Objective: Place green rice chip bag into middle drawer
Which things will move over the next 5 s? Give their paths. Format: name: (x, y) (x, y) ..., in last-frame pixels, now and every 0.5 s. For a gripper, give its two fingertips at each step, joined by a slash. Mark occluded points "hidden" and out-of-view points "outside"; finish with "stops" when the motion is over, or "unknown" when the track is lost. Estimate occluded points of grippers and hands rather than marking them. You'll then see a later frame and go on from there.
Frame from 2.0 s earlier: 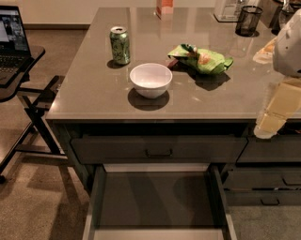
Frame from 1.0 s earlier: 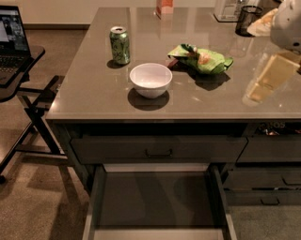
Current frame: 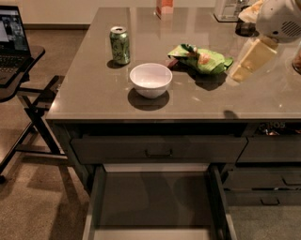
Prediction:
green rice chip bag: (201, 60) (201, 60) (201, 60) (201, 60) (201, 60) (201, 60) (201, 60) (200, 58) (202, 57) (204, 57) (206, 57)
robot gripper: (230, 83)/(240, 16) (223, 73)/(239, 14) (216, 69)/(233, 17) (208, 71)/(225, 26) (201, 73)/(217, 31) (198, 76)/(212, 37) (198, 79)/(209, 46) (199, 73)/(206, 50) (202, 68)/(207, 51) (207, 64)/(211, 50) (211, 60)/(214, 49)

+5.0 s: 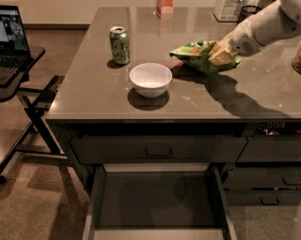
green rice chip bag: (206, 57) (222, 49) (232, 57) (238, 72) (238, 86) (239, 100) (240, 119) (240, 168) (220, 201) (199, 201) (192, 197)
robot gripper: (211, 60)/(214, 49) (228, 53)/(232, 43) (240, 62)/(243, 53) (247, 77)/(250, 69) (249, 92)/(252, 82) (251, 107)/(254, 95) (252, 127)/(256, 111) (259, 177)/(258, 156) (238, 209)/(236, 187) (213, 207)/(211, 187) (206, 203)/(204, 185)

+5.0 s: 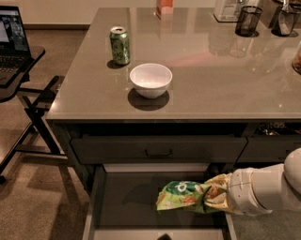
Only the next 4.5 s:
green rice chip bag: (192, 197) (184, 193) (179, 193) (175, 196) (174, 197) (171, 197) (170, 199) (168, 201) (167, 201) (166, 203)
robot gripper: (206, 203)/(204, 185) (197, 198)/(196, 182) (190, 198)/(190, 184) (186, 200)/(186, 186) (182, 200)/(182, 187) (181, 201)/(180, 188) (179, 205)/(179, 191) (177, 207)/(177, 192) (176, 208)/(176, 193) (179, 213)/(176, 193)

